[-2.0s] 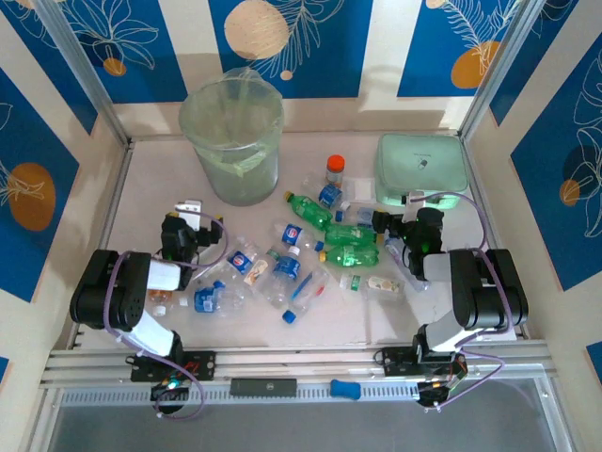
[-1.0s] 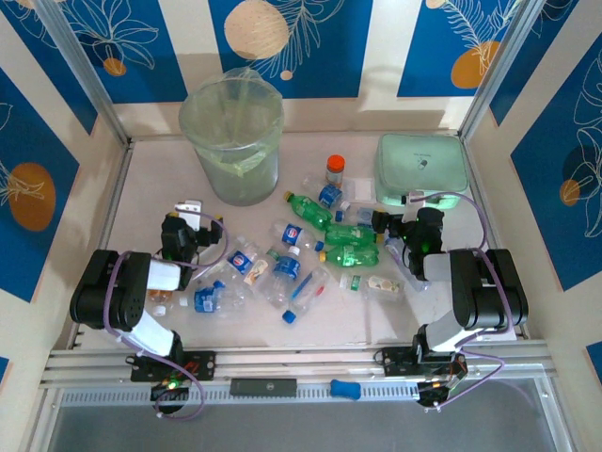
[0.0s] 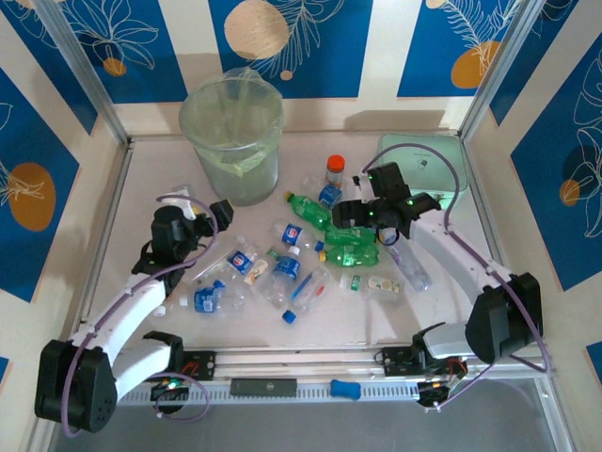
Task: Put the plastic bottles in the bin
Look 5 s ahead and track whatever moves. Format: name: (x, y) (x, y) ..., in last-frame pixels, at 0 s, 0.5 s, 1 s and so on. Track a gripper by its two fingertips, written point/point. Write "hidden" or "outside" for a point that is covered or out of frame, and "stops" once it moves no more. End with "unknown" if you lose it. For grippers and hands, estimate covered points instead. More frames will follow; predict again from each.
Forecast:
green bottle with yellow cap: (309, 211) (309, 211) (309, 211) (307, 211) (305, 198) (304, 183) (298, 177) (282, 149) (265, 121) (239, 78) (241, 111)
robot's left gripper: (197, 209)/(226, 202) (206, 220)/(231, 206) (197, 221)/(223, 207) (198, 219)/(224, 207) (214, 214)/(236, 203) (252, 181)/(272, 179) (289, 184)/(309, 184) (295, 184)/(307, 184) (275, 143)/(290, 144) (230, 66)/(249, 67) (234, 97)/(252, 100)
robot's right gripper: (339, 217)/(368, 212) (307, 217)/(327, 206) (308, 221)/(325, 208) (306, 226)/(321, 213) (306, 219)/(319, 209) (304, 205)/(318, 197) (294, 209)/(307, 199) (291, 211)/(305, 201) (290, 212)/(313, 197) (308, 212)/(334, 200) (317, 217)/(344, 208)

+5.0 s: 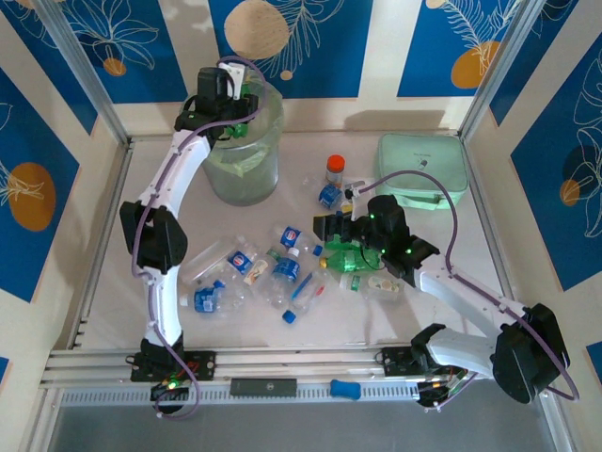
bottle with red and gold label: hidden hidden (161, 286) (161, 286) (161, 286) (163, 288) (163, 288) (161, 287) (157, 283) (151, 269) (136, 216)
robot's left gripper: (234, 97)/(252, 100) (216, 89)/(251, 96) (163, 155)/(203, 156) (142, 263)/(173, 243) (141, 286)/(168, 262) (150, 287)/(178, 265) (142, 294)/(171, 272) (139, 290)/(169, 271) (146, 291)/(168, 279) (140, 272)/(156, 264) (124, 213)/(140, 204)
robot's right gripper: (317, 217)/(344, 208) (312, 215)/(340, 207) (312, 216)/(340, 208) (310, 220)/(338, 213) (306, 224)/(334, 218) (304, 227)/(332, 220) (305, 226)/(333, 220) stops

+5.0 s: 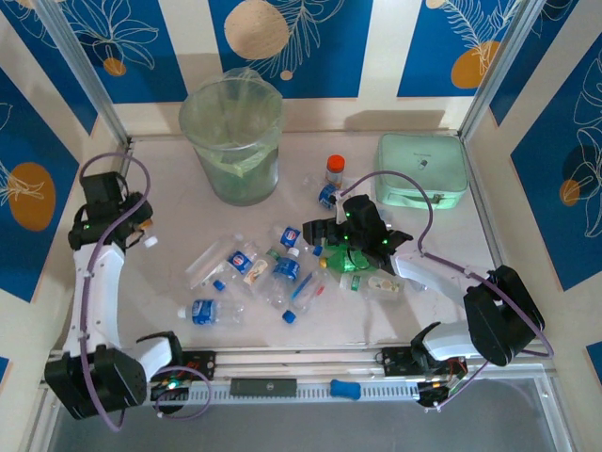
bottle with red and gold label: (136, 216) (186, 137) (230, 78) (249, 102) (248, 124) hidden hidden hidden hidden hidden hidden
robot's left gripper: (125, 214)/(140, 205) (156, 125)/(172, 120) (227, 60)/(243, 61) (243, 92)/(258, 94) (238, 102)/(264, 106) (229, 106)/(262, 110) (226, 169)/(255, 171) (224, 218)/(249, 212) stops
robot's right gripper: (309, 226)/(337, 221) (307, 222)/(336, 218) (308, 223)/(337, 219) (309, 223)/(338, 219) (310, 224)/(339, 219) (317, 223)/(347, 219) (326, 200)/(357, 192) (318, 201)/(343, 188) (318, 204)/(340, 188) (311, 209)/(329, 194) (313, 210)/(326, 198)

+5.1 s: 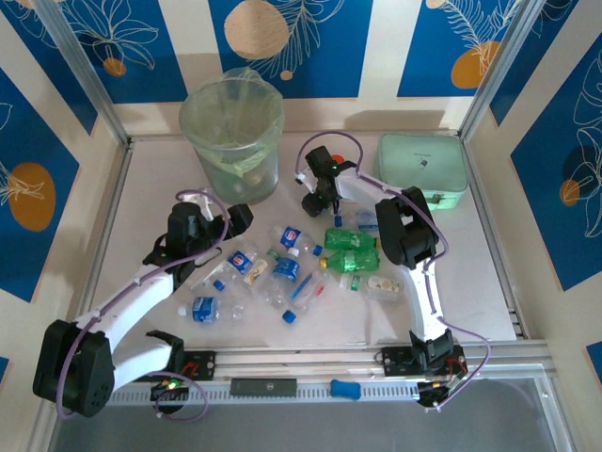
clear bottle with blue label: (319, 193) (314, 179) (303, 186) (293, 200) (283, 204) (264, 170) (243, 125) (230, 98) hidden hidden hidden
robot's left gripper: (225, 218)/(249, 209) (227, 213)/(251, 205) (245, 191)/(267, 186) (265, 194)/(286, 186) (270, 185)/(281, 180) (263, 172)/(277, 168) (230, 91)/(248, 90) (214, 72)/(236, 74) (223, 105)/(248, 109) (215, 96)/(250, 100) (233, 156)/(261, 158)
robot's right gripper: (313, 210)/(325, 198) (310, 199)/(323, 189) (298, 194)/(312, 186) (281, 211)/(294, 202) (272, 215)/(284, 205) (271, 218)/(291, 203) (300, 208)/(323, 198) (315, 208)/(340, 203) (323, 210)/(348, 206) (337, 214)/(366, 213) (369, 221)/(403, 219)

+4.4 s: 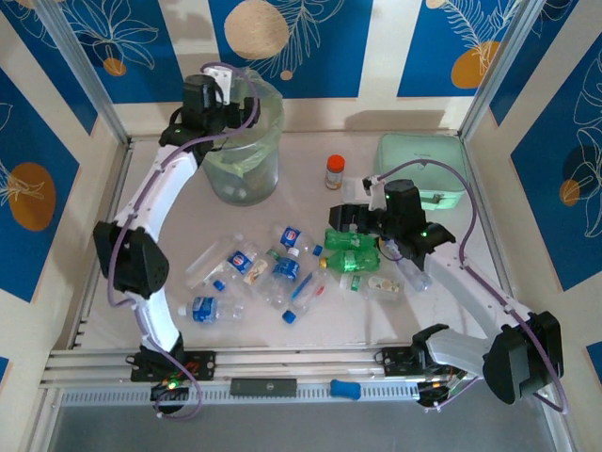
slim clear bottle with white cap: (407, 263) (407, 263) (407, 263) (406, 264) (403, 262) (401, 258) (388, 218) (347, 202) (325, 205) (320, 205) (310, 195)
robot's left gripper: (217, 98)/(252, 102) (226, 139)/(256, 141) (256, 199)/(281, 198) (266, 203)/(289, 201) (267, 202)/(289, 200) (267, 202)/(289, 200) (272, 205)/(294, 203) (299, 212)/(317, 217) (312, 219)/(329, 225) (319, 221)/(328, 224) (313, 219)/(322, 221)
robot's right gripper: (333, 212)/(361, 211) (361, 215)/(395, 213) (390, 234)/(420, 237) (388, 249)/(413, 253) (389, 257)/(411, 259) (393, 255)/(409, 256) (379, 207)/(394, 211) (336, 189)/(346, 193) (316, 192)/(325, 197) (312, 192)/(321, 197) (313, 186)/(331, 195)

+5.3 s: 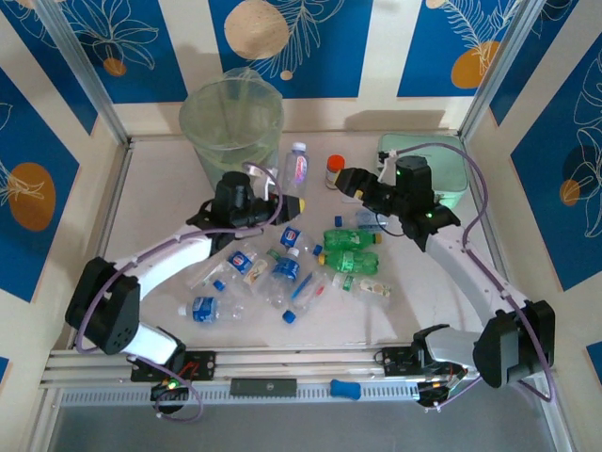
slim clear bottle with white cap: (294, 182) (234, 83) (225, 81) hidden hidden hidden hidden hidden hidden hidden hidden
clear bottle with blue cap: (308, 293) (308, 293) (308, 293) (308, 293) (308, 293) (308, 293) (308, 293) (308, 293) (308, 293) (309, 286) (319, 246)
robot's left gripper: (292, 201)/(302, 202) (238, 108)/(250, 109) (222, 103)/(236, 105) (216, 127)/(244, 131) (216, 118)/(247, 121) (252, 176)/(277, 180) (259, 233)/(282, 232) (239, 223)/(267, 223) (234, 222)/(263, 225) (238, 224)/(267, 228) (279, 226)/(300, 233)
robot's right gripper: (336, 179)/(354, 189) (338, 193)/(359, 206) (338, 198)/(360, 211) (339, 199)/(362, 212) (338, 216)/(365, 228) (339, 253)/(371, 259) (313, 282)/(344, 288) (302, 276)/(329, 290) (307, 272)/(323, 283) (311, 268)/(324, 275) (322, 215)/(333, 220)

